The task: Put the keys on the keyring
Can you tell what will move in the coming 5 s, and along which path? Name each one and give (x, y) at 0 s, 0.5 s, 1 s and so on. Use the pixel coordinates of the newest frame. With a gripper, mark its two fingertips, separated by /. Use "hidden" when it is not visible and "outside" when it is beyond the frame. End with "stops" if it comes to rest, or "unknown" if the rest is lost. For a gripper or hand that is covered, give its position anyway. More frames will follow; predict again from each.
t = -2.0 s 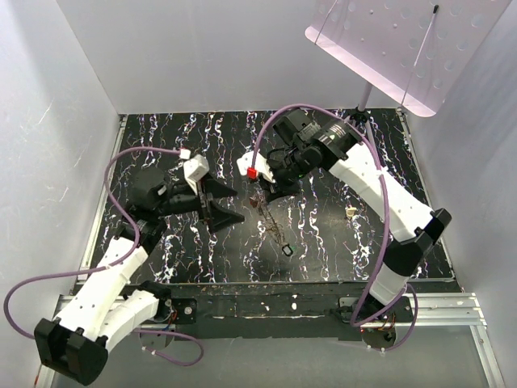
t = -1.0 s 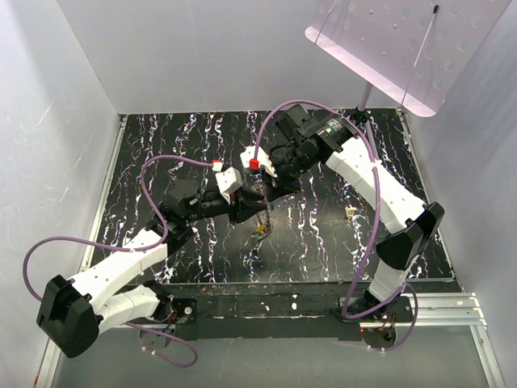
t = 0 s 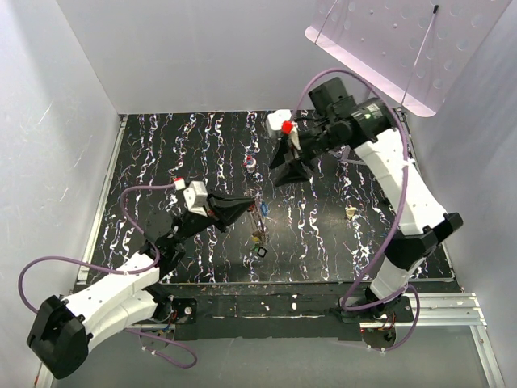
large metal keyring with tagged keys: (258, 218) (253, 201) (255, 198) (259, 201) (256, 199) (255, 198) (260, 198) (267, 204) (268, 209) (269, 212) (267, 213)
robot's left gripper: (254, 198)/(254, 199) (249, 174)/(249, 175) (252, 173)/(253, 175) (251, 173)/(251, 175) (251, 174)/(252, 175) (251, 174)/(251, 175) (222, 160)/(240, 183) (246, 185)/(260, 193) (258, 186)/(264, 188) (263, 189)/(267, 190) (265, 191)/(268, 192)
robot's right gripper: (273, 186)/(268, 169) (268, 179)/(262, 167) (257, 181)/(254, 174) (261, 171)/(259, 163) (255, 175)/(254, 171) (254, 175)/(254, 175) (267, 185)/(267, 185) (269, 187)/(269, 187) (268, 190)/(268, 190) stops

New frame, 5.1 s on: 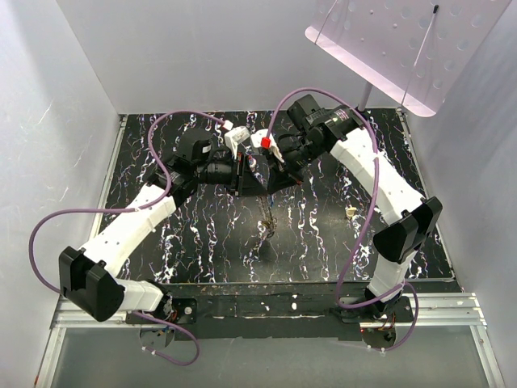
large metal keyring with tagged keys: (267, 213) (267, 215) (265, 212) (253, 200) (248, 188) (251, 188) (253, 189) (251, 189) (250, 190) (250, 192) (252, 196)
robot's left gripper: (266, 191)/(268, 193) (268, 194)/(269, 194) (260, 197)/(260, 198) (251, 168)/(251, 169) (248, 164)/(249, 165) stops
robot's right gripper: (268, 192)/(268, 192) (268, 194)/(268, 194) (272, 186)/(269, 176) (276, 174)/(271, 165) (262, 162)/(261, 156) (256, 162)/(256, 160) (255, 163)/(255, 163) (256, 172)/(256, 172) (257, 168)/(257, 164) (250, 171)/(250, 169) (249, 170)/(249, 170)

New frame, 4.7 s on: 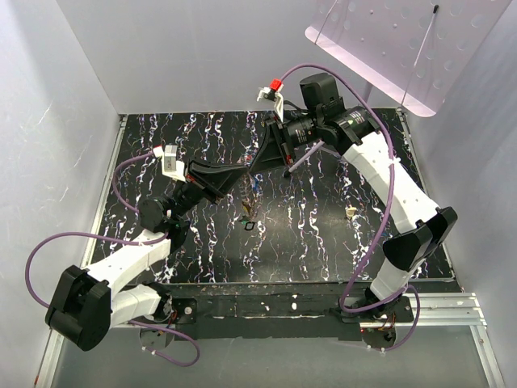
large metal keyring with tagged keys: (250, 192) (252, 198) (254, 203) (261, 212) (258, 213) (255, 218) (258, 215) (253, 216) (241, 183) (240, 196) (242, 191)
robot's left gripper: (247, 165)/(247, 166) (239, 162)/(241, 170) (243, 181)/(248, 189) (250, 188)/(253, 189) (255, 189)/(257, 190) (256, 191)/(258, 192) (256, 194)/(257, 195) (248, 197)/(248, 198) (234, 171)/(234, 172) (236, 165)/(236, 165) (240, 162)/(241, 162)
robot's right gripper: (249, 171)/(249, 170) (251, 174)/(251, 174) (259, 192)/(259, 192) (258, 194)/(258, 194) (256, 196)/(256, 196) (257, 197)/(257, 197) (257, 197)/(257, 197) (263, 189)/(260, 182) (266, 182)/(262, 175) (250, 165)/(248, 160) (248, 163)/(247, 160)

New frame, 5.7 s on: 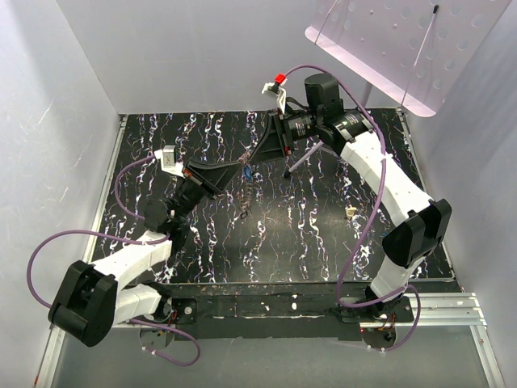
large metal keyring with tagged keys: (246, 183) (244, 191) (244, 192) (241, 186) (243, 187) (244, 196) (228, 193) (186, 177) (170, 165) stops
robot's left gripper: (241, 161)/(241, 162) (241, 161)/(242, 162) (241, 161)/(241, 162) (242, 161)/(242, 162) (241, 162)/(241, 162) (241, 168)/(241, 169) (219, 165)/(220, 165) (180, 160)/(181, 160) (162, 145)/(163, 144) (146, 141)/(168, 133) (144, 147)/(169, 140)
robot's right gripper: (249, 161)/(249, 159) (249, 162)/(249, 162) (249, 165)/(249, 165) (245, 171)/(245, 171) (249, 174)/(248, 171) (263, 179)/(261, 170) (277, 207)/(277, 196) (285, 211)/(285, 200) (290, 211)/(291, 200) (299, 211)/(302, 199) (326, 212)/(332, 199)

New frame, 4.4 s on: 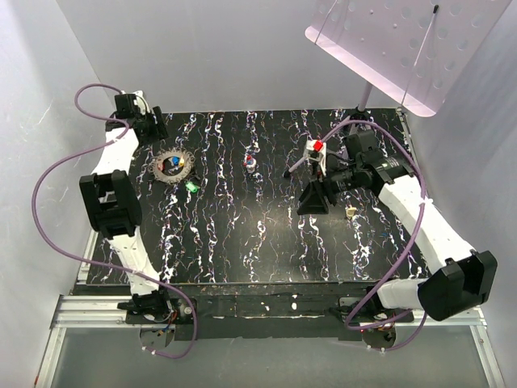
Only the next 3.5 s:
robot's left gripper: (152, 141)/(169, 135) (137, 137)/(163, 129) (157, 170)/(180, 163) (167, 179)/(189, 173) (168, 177)/(191, 172) (166, 174)/(192, 173) (168, 176)/(194, 177) (168, 177)/(194, 178)
robot's right gripper: (297, 211)/(299, 200) (321, 213)/(326, 199) (339, 202)/(354, 185) (342, 206)/(359, 188) (347, 195)/(365, 182) (352, 189)/(367, 179) stops

